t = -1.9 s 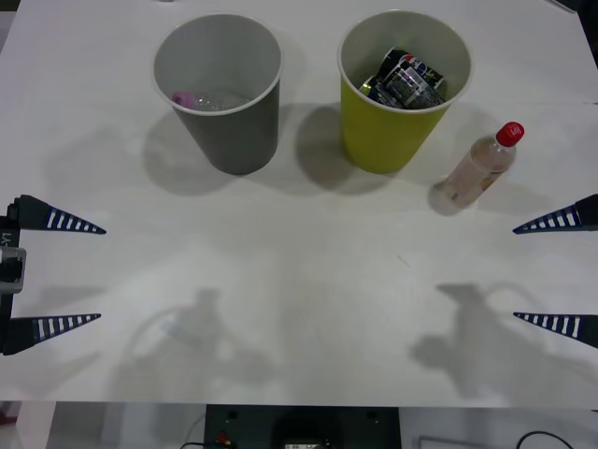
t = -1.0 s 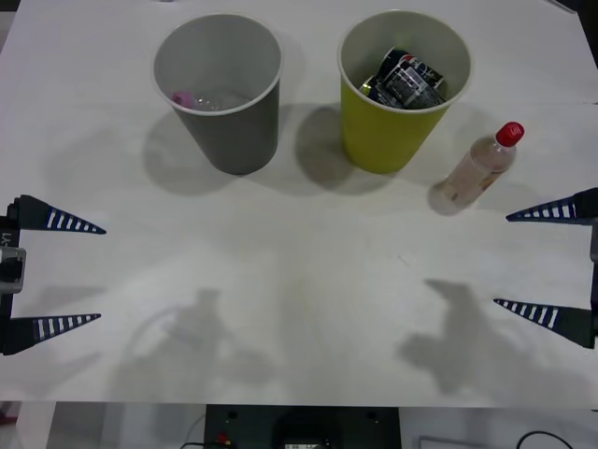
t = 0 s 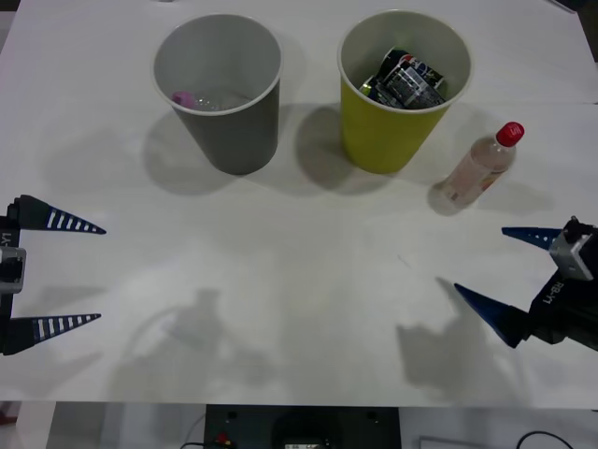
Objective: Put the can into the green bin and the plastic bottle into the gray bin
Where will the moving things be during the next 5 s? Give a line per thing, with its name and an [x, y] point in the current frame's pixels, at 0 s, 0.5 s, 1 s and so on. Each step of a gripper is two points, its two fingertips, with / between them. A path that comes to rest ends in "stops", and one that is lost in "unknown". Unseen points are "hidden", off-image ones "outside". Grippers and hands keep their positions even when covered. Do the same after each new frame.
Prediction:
plastic bottle with red cap: [478, 170] [478, 170] [478, 170] [478, 170] [478, 170] [478, 170] [478, 170] [480, 167] [483, 161] [493, 160] [508, 163]
robot's right gripper: [460, 284]/[504, 234] [448, 267]/[504, 237] [457, 248]/[516, 233] [455, 228]/[513, 215] [456, 205]/[515, 196] [455, 183]/[514, 178] [447, 169]/[504, 165] [455, 166]/[491, 163] [464, 163]/[475, 162] [477, 166]/[488, 164] [492, 175]/[502, 169]

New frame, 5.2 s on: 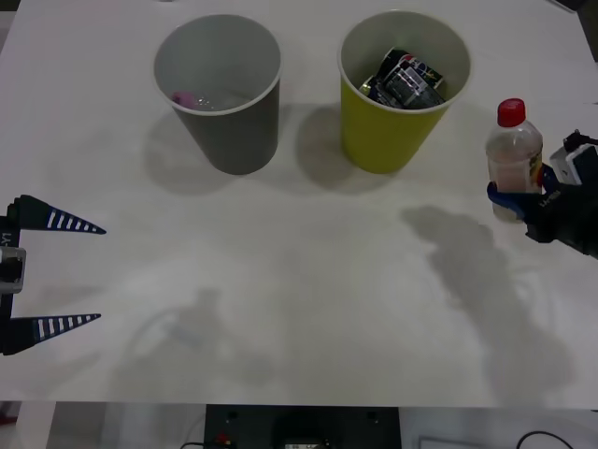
plastic bottle with red cap: [514, 164] [516, 154] [508, 127] [465, 80] [404, 35] [339, 6] [271, 0] [233, 24] [214, 64] [240, 64] [240, 64]
robot's right gripper: [496, 178]/[505, 170] [497, 179]/[505, 170] [488, 158]/[496, 150] [450, 114]/[457, 104] [393, 66]/[400, 56] [326, 28]/[333, 19] outside [211, 0]/outside [189, 28]/outside [209, 26]/outside [271, 30]/outside

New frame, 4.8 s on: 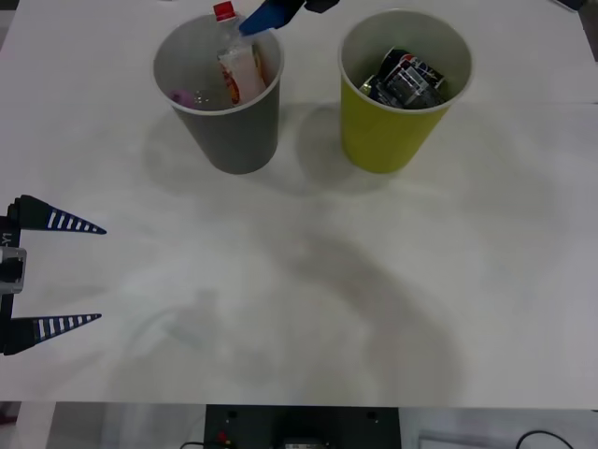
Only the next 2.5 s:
robot's right gripper: [243, 19]/outside [316, 51]/outside [394, 114]/[416, 47] [463, 172]/[472, 98] [505, 224]/[510, 150] [526, 265]/[529, 191]

